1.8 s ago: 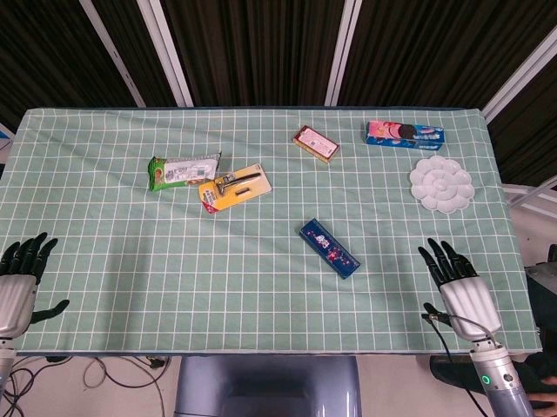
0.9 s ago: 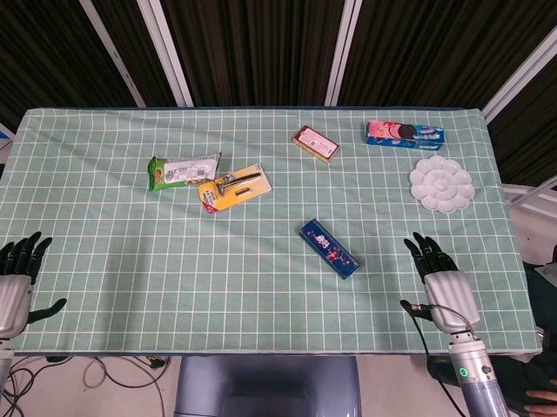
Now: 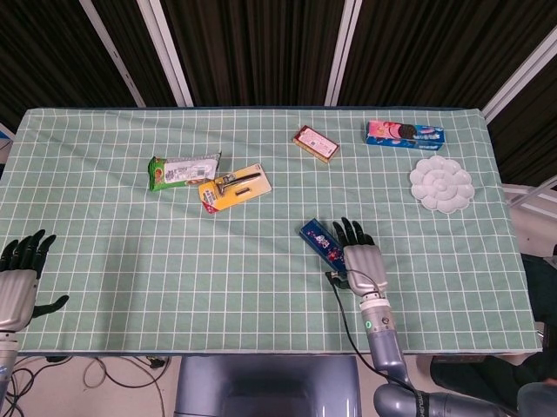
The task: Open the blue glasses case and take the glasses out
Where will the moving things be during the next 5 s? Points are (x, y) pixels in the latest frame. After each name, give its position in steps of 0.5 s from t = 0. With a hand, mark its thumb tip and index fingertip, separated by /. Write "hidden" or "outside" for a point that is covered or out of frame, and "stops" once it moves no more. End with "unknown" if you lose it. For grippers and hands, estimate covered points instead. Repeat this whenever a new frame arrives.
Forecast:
right robot hand: (331, 276)/(333, 222) (336, 256)/(342, 208) (343, 250)/(350, 202) (340, 248)/(344, 199) (319, 255)/(316, 213) (312, 255)/(307, 219) (311, 255)/(306, 224) (312, 254)/(308, 226) (312, 253)/(309, 227) stops

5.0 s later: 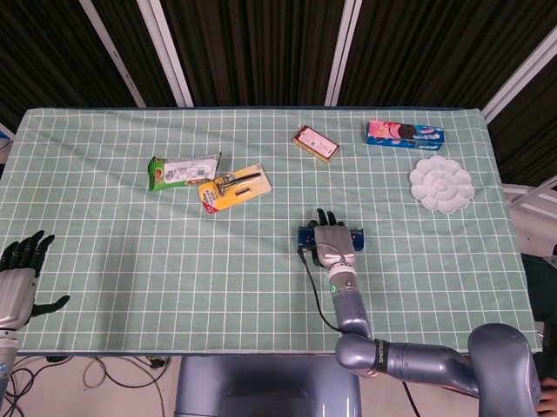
blue glasses case: (331, 240) (332, 239) (334, 240) (334, 233) (333, 230) (332, 228) (332, 228) (331, 230) (332, 240) (345, 251) (357, 256)
wire-frame glasses: hidden hidden hidden hidden hidden hidden (332, 242) (332, 244) (340, 247) (357, 247) (366, 247)
right robot hand: (312, 248)/(309, 223) (314, 246)/(312, 222) (319, 242)/(315, 222) (325, 229)/(322, 206) (317, 241)/(312, 208) (311, 253)/(304, 213) (312, 263)/(307, 229) (315, 271)/(310, 242) (334, 283)/(330, 255) (362, 286)/(359, 256) (375, 280)/(378, 241)

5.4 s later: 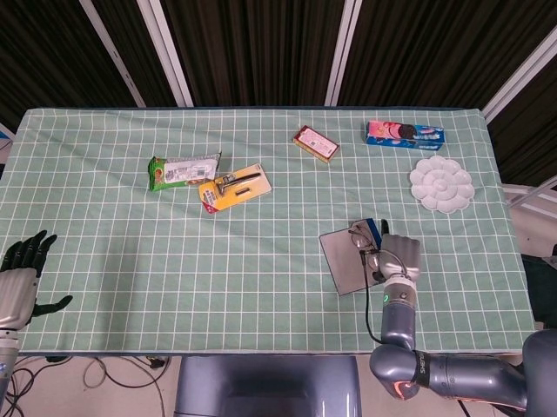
blue glasses case: (357, 256) (358, 258) (365, 258) (373, 258) stops
wire-frame glasses: (366, 247) (368, 248) (372, 246) (376, 243) stops
right robot hand: (374, 273)/(384, 220) (388, 272)/(401, 222) (397, 265)/(412, 217) (403, 252)/(419, 206) (395, 237)/(410, 194) (382, 236)/(396, 202) (373, 238)/(386, 214) (373, 240)/(385, 217) (373, 240)/(383, 220) (376, 241)/(385, 223) (377, 241)/(385, 224)

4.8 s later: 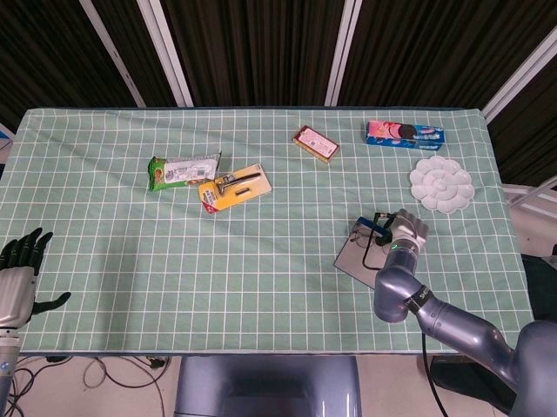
blue glasses case: (375, 257) (375, 257) (374, 258) (373, 258) (372, 258) (360, 250) (346, 241) (344, 242) (344, 242) (342, 237) (341, 234)
wire-frame glasses: (377, 242) (377, 242) (376, 244) (375, 244) (374, 244) (361, 237) (349, 228) (346, 233) stops
right robot hand: (377, 241)/(386, 224) (377, 241)/(385, 225) (377, 241)/(384, 227) (376, 240)/(383, 227) (375, 240)/(382, 226) (364, 233)/(367, 218) (351, 225)/(353, 209) (346, 224)/(345, 211) (344, 225)/(342, 212) (343, 222)/(340, 208) (342, 219)/(340, 205)

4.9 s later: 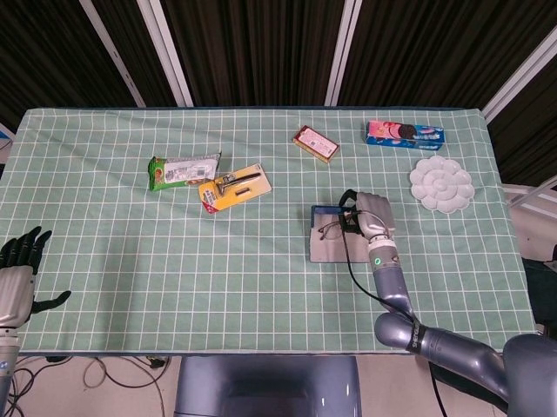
wire-frame glasses: (344, 229) (347, 255) (354, 264) (355, 264) (355, 264) (355, 264) (355, 264) (355, 265) (355, 265) (356, 267) (360, 269)
right robot hand: (342, 220)/(340, 206) (340, 218)/(339, 203) (346, 220)/(345, 204) (347, 227)/(348, 198) (367, 253)/(368, 234) (365, 268)/(364, 247) (359, 269)/(358, 250) (358, 266)/(358, 255) (359, 266)/(359, 258) (360, 266)/(360, 260) (363, 268)/(363, 262)

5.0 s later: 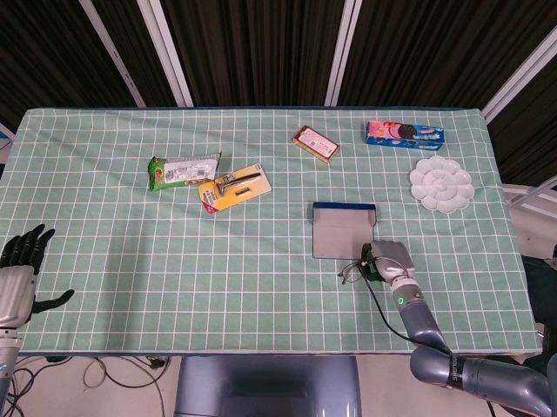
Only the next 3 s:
wire-frame glasses: (360, 269) (358, 266) (343, 261) (307, 263) (273, 269) (267, 266) (265, 254)
right robot hand: (363, 268)/(363, 262) (360, 265)/(360, 259) (346, 261)/(346, 255) (308, 262)/(309, 256) (273, 268)/(275, 262) (270, 270)/(270, 254) (270, 275)/(271, 219)

